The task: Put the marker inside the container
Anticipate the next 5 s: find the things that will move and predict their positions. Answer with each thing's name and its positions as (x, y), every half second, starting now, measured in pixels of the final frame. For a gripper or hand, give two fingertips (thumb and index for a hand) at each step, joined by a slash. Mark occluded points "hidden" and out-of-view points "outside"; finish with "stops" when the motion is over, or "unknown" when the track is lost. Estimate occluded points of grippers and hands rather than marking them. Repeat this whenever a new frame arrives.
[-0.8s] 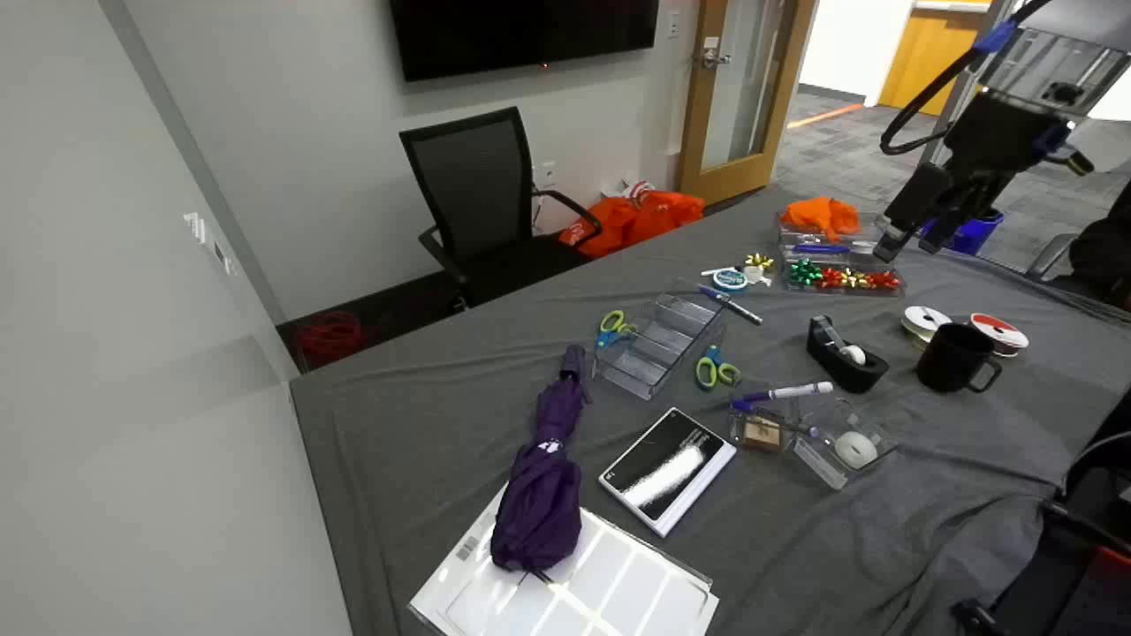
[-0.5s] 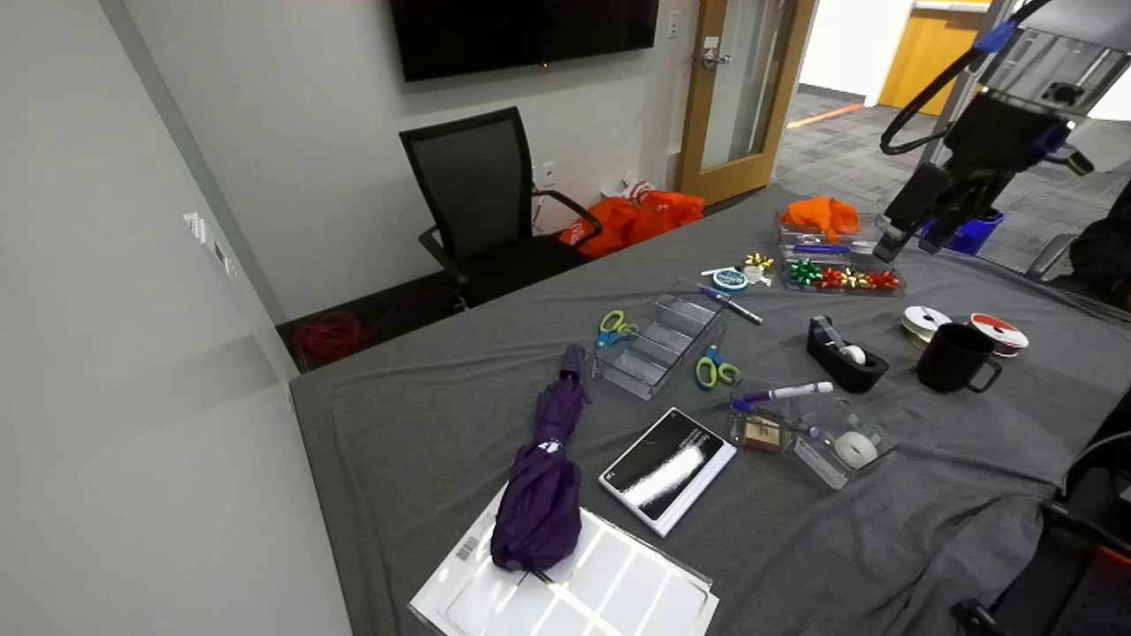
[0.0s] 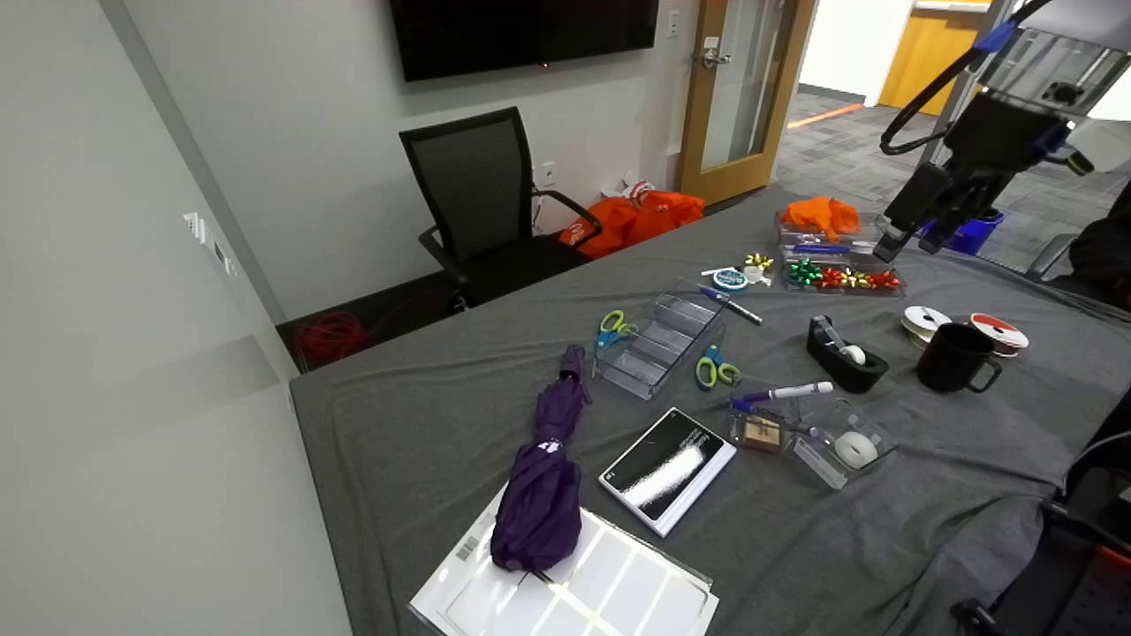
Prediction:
operator's hand: outside outside outside outside (1124, 196)/(1127, 208) outside outside (1115, 152)/(1127, 166) (1111, 175)/(1123, 189) (1108, 211)/(1119, 225) (1120, 223)/(1127, 237)
gripper: (924, 245)/(885, 253) (924, 245)/(885, 253) (924, 245)/(885, 253) (924, 244)/(885, 253) (902, 186)/(874, 195) (863, 146)/(850, 169) (856, 144)/(844, 168) (822, 177)/(800, 189) (793, 226)/(768, 239) (770, 253)/(747, 270) (761, 276)/(743, 292)

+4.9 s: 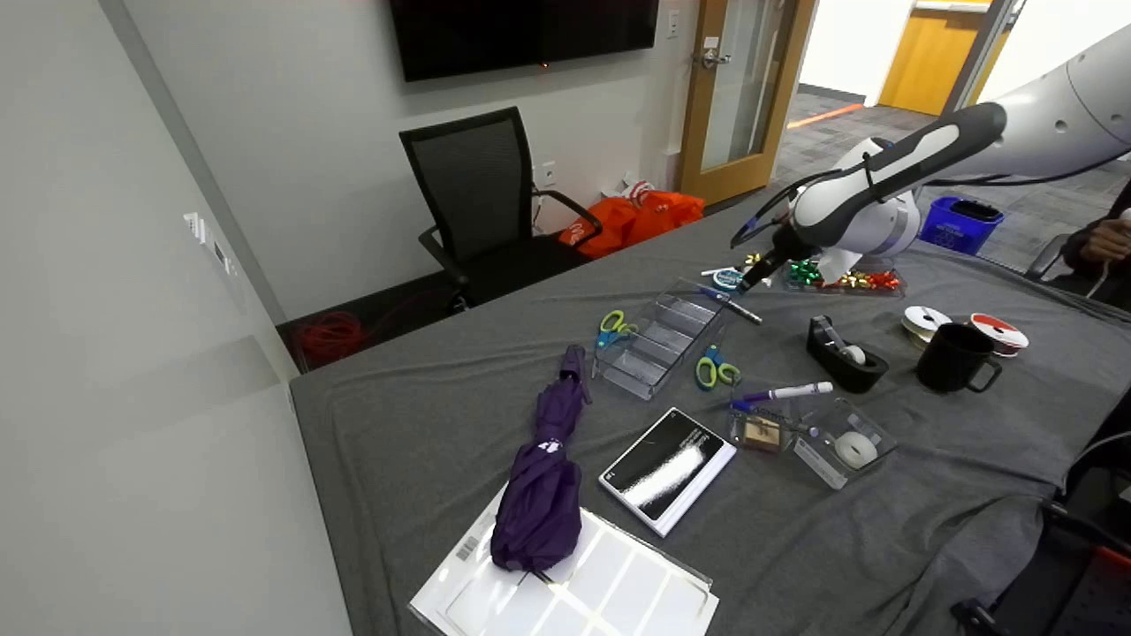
blue-capped marker: (730, 304) (730, 304) (730, 303) (731, 302) (732, 300) (735, 290) (735, 271) (719, 250) (715, 267) (711, 284) (705, 300)
operator's hand: (1120, 221)/(1127, 235) (1119, 238)/(1127, 251) (1120, 242)/(1128, 254) (1122, 239)/(1129, 251) (1124, 235)/(1129, 248) (1127, 219)/(1129, 231) outside (1109, 158)/(1125, 171) (1094, 175)/(1110, 190) (1078, 192)/(1094, 209) (1079, 198)/(1092, 214)
gripper: (761, 274)/(742, 291) (765, 292)/(748, 308) (758, 301)/(745, 316) (750, 305)/(745, 310) (748, 304)/(745, 307) (752, 295)/(749, 298) (751, 275)/(748, 277) (739, 252)/(735, 253) (742, 270)/(737, 272) (733, 293)/(729, 295) (725, 297)/(717, 299)

